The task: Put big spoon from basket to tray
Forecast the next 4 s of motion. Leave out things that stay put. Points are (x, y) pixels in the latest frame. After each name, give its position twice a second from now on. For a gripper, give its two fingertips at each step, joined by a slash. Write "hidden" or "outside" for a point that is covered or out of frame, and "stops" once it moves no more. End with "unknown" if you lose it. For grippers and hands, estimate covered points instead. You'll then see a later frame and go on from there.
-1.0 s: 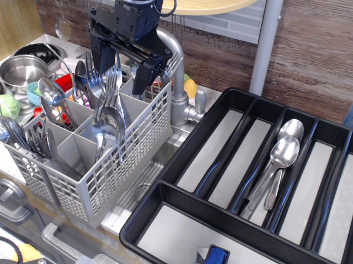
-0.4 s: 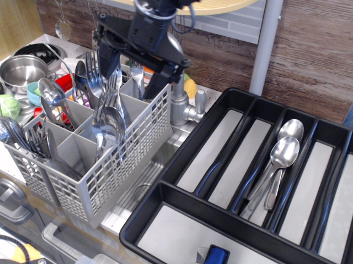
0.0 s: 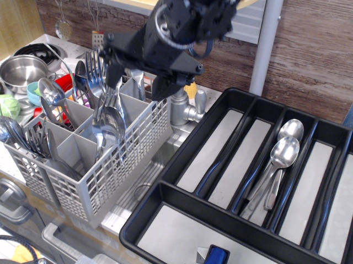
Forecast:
big metal spoon: (105, 147) (105, 147) (105, 147) (103, 155) (103, 154) (103, 114) (156, 94) (232, 113) (264, 131)
metal fork: (98, 147) (98, 147) (98, 147) (93, 148) (85, 141) stops
slim metal spoon: (62, 162) (62, 162) (62, 162) (69, 156) (77, 150) stops
black robot gripper: (112, 87)/(158, 100) (114, 117)/(159, 118) (103, 131)/(146, 129) (110, 134)/(129, 132) (116, 128)/(126, 128) (121, 82)/(132, 83) (175, 58)/(186, 59) (248, 75)/(258, 74) (281, 90)/(291, 89)

